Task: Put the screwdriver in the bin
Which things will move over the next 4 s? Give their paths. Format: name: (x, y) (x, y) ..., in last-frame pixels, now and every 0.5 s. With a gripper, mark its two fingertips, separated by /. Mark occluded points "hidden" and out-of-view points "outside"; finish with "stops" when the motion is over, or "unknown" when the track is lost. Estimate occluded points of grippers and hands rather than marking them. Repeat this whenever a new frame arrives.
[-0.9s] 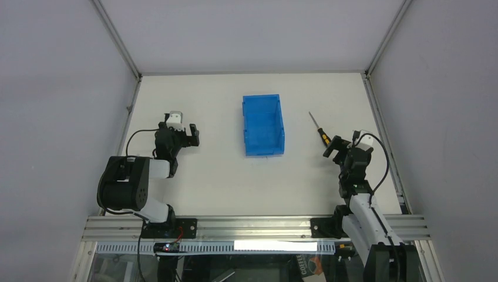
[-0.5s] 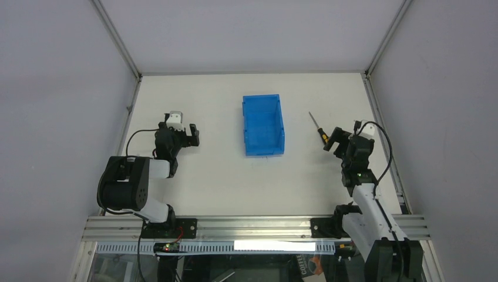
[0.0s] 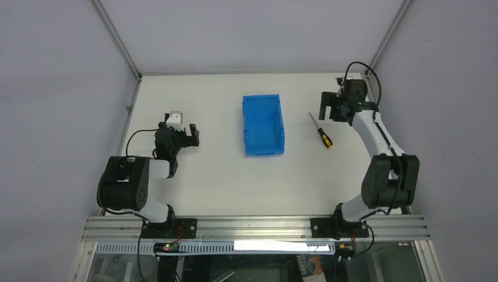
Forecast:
black and yellow screwdriver: (322, 133) (323, 133) (326, 126) (317, 105) (267, 114) (263, 128) (262, 134) stops
right gripper: (321, 119)/(352, 122) (317, 135)/(334, 135) (324, 129)/(329, 129) (313, 107)/(320, 108) (265, 117)/(271, 115) (261, 131)/(267, 128) (258, 135)/(268, 130) (267, 119)/(295, 113) (327, 115)/(358, 119)

